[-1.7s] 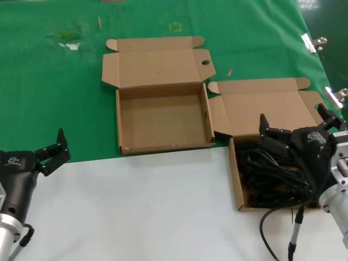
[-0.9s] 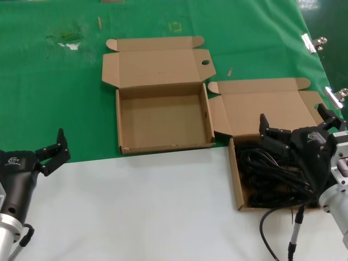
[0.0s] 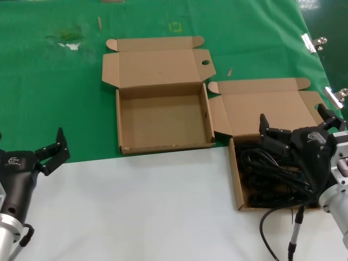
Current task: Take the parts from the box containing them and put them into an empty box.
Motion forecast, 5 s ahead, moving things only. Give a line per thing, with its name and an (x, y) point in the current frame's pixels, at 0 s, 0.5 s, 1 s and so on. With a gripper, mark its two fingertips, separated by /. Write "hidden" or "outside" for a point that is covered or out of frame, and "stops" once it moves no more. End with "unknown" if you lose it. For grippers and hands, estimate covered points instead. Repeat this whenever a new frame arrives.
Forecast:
bundled black power cable: (279, 172) (279, 172) (279, 172) (279, 172) (279, 172) (279, 172) (279, 172) (279, 173) (277, 170) (272, 151) (247, 124)
robot's left gripper: outside/(60, 129) (5, 126)/(55, 126) (18, 122)/(45, 122) (27, 121)/(37, 121) (30, 121)/(34, 121) stops
robot's right gripper: (263, 116)/(319, 107) (264, 119)/(320, 103) (262, 146)/(307, 110) (283, 176)/(310, 128) (290, 205)/(302, 152) (293, 206)/(303, 158) (292, 198)/(300, 165) (291, 187)/(294, 173) (291, 179)/(293, 173) (292, 156)/(293, 151) (260, 129)/(261, 124)

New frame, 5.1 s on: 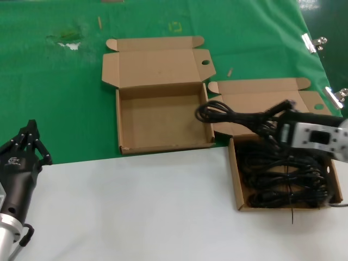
bundled black power cable: (238, 119) (187, 114) (180, 114) (172, 114) (165, 114) stops
robot's left gripper: (30, 121)/(34, 121) (30, 121)/(34, 121) (30, 121)/(34, 121) (30, 121)/(34, 121) (30, 121)/(34, 121) (30, 121)/(34, 121) (30, 121)/(34, 121) (27, 121)/(36, 121) (19, 122)/(44, 122) (7, 125)/(53, 125) outside/(59, 129)
robot's right gripper: (250, 125)/(251, 120) (201, 119)/(201, 114) (176, 116)/(176, 111) (175, 116)/(175, 111) (175, 111)/(176, 103) (183, 105)/(191, 82) (195, 111)/(210, 74) (194, 115)/(221, 70) (199, 112)/(237, 72) (213, 109)/(259, 77) (234, 109)/(286, 88)

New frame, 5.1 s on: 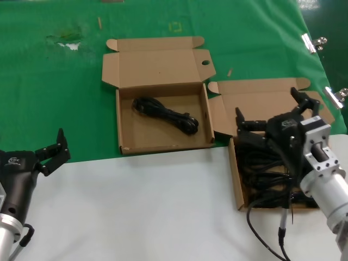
robot's right gripper: (238, 110)/(291, 91) (260, 114)/(315, 104) stops

